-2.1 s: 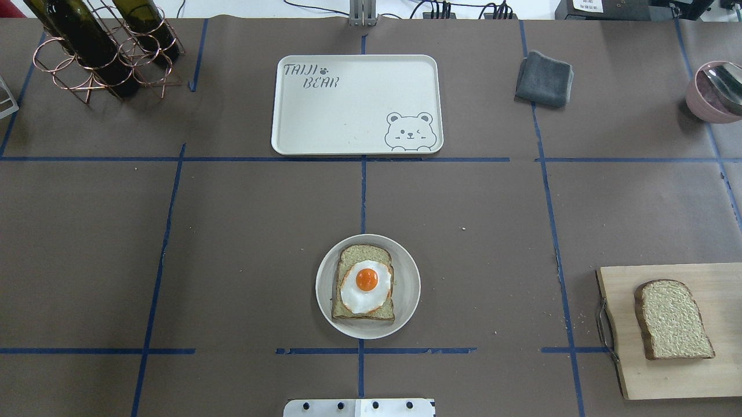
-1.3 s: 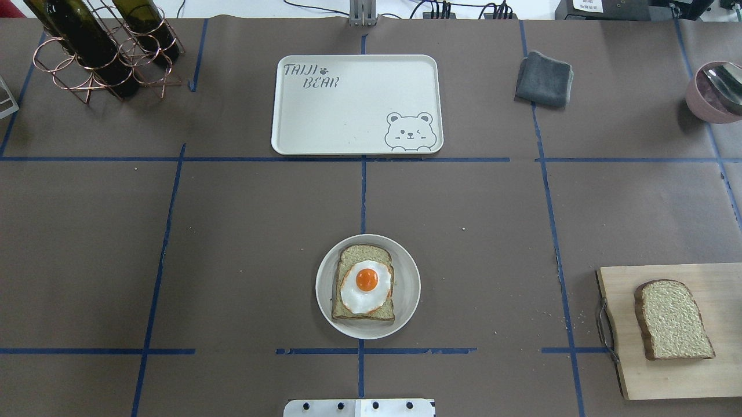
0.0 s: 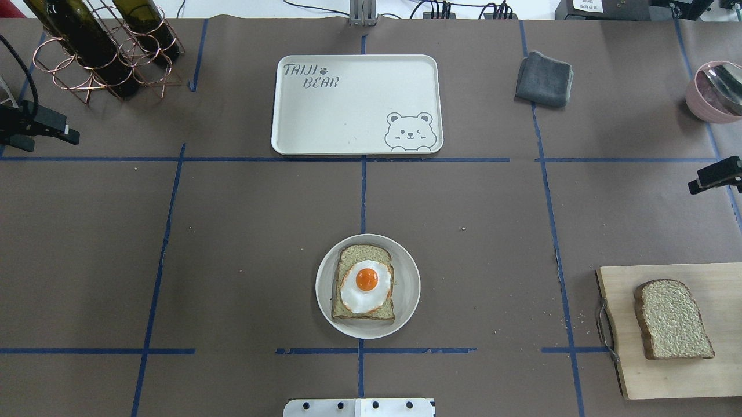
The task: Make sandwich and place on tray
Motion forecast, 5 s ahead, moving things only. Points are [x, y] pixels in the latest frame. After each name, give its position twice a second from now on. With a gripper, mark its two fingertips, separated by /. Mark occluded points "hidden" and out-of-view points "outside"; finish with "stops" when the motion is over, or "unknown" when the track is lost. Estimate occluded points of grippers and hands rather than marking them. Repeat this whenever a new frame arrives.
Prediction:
plain bread slice: [672, 321] [672, 321] [672, 321] [672, 321] [672, 321] [672, 321] [676, 321] [678, 321] [664, 311] [614, 273] [563, 234]
robot's left gripper: [34, 147]/[77, 141] [95, 164]/[137, 155] [161, 185]/[202, 172] [179, 190]/[220, 175] stops
robot's right gripper: [691, 192]/[736, 191] [687, 245]/[729, 246] [675, 276]/[716, 277] [672, 297]/[711, 298] [681, 309]/[708, 309] [684, 316]/[704, 316] [686, 318]/[707, 318] [692, 318]/[700, 318] [684, 314]/[691, 314] [668, 295]/[671, 295] [609, 238]/[610, 238]

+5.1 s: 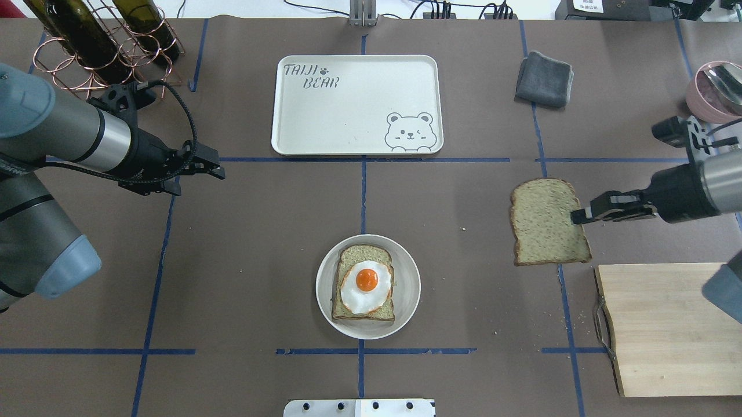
plain bread slice: [548, 222] [425, 237] [369, 257] [362, 268] [362, 268] [362, 268] [362, 268] [362, 268] [362, 268] [363, 267] [370, 263]
robot's left gripper: [181, 190]/[221, 175] [180, 191]/[221, 176] [180, 191]/[220, 176] [182, 191]/[222, 176] [203, 206]/[243, 193] [252, 248]/[290, 237] [289, 285]/[317, 279] [305, 294]/[324, 290] [310, 294]/[323, 291] [317, 292]/[327, 290] [324, 288]/[326, 288]
robot's right gripper: [571, 219]/[573, 219] [438, 222]/[440, 223] [385, 259]/[387, 259] [380, 262]/[390, 262] [384, 237]/[423, 242] [423, 201]/[467, 211] [462, 192]/[509, 196] [472, 193]/[520, 195] [471, 194]/[519, 195] [472, 194]/[520, 195] [482, 192]/[530, 193]

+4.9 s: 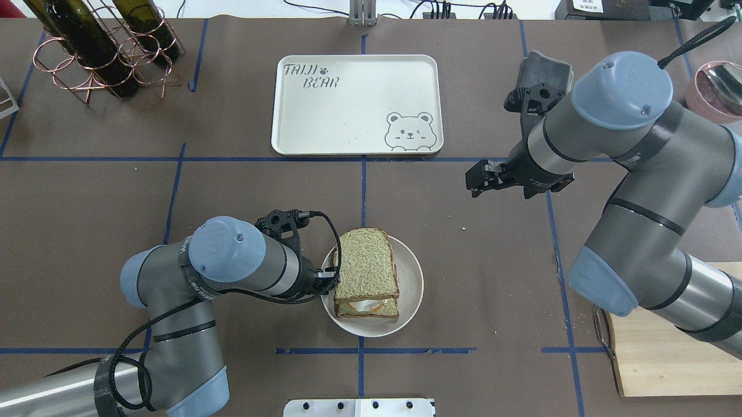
plain bread slice: [366, 265] [375, 246] [379, 231] [373, 147] [361, 100] [348, 88] [346, 92] stops
round white plate: [371, 285] [382, 266] [389, 250] [385, 164] [372, 115] [360, 101] stops
bread slice with egg topping: [368, 281] [377, 263] [382, 248] [379, 164] [367, 116] [356, 102] stops
fried egg: [369, 284] [379, 266] [383, 250] [380, 166] [368, 117] [357, 103] stops
robot's left gripper: [323, 290]/[324, 290] [330, 278]/[331, 278] [339, 248]/[341, 247] [344, 173]/[345, 172] [328, 132]/[329, 131] [322, 128]/[324, 127] [323, 130]/[325, 128] [299, 142]/[328, 118] [254, 150]/[291, 130] [188, 137]/[233, 128] [64, 106]/[113, 110]
robot's right gripper: [476, 193]/[523, 194] [517, 193]/[565, 191] [572, 192]/[620, 183] [611, 188]/[658, 176] [615, 187]/[662, 176] [616, 186]/[664, 175] [616, 185]/[664, 174] [617, 183]/[665, 173] [642, 178]/[691, 167] [725, 163]/outside outside

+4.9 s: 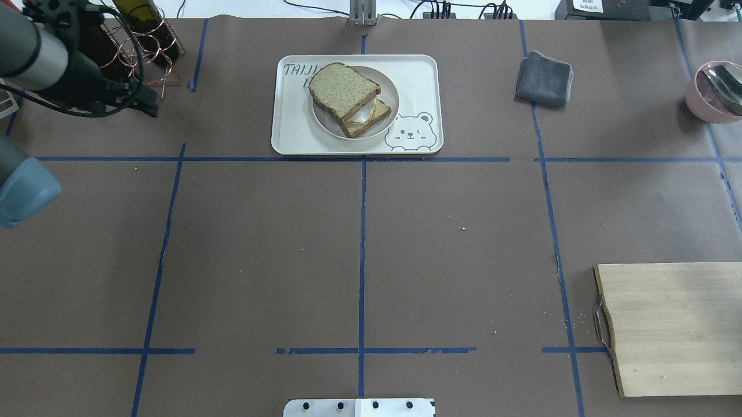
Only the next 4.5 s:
robot's left gripper: [102, 112]/[150, 113] outside/[9, 125] outside outside outside outside stops

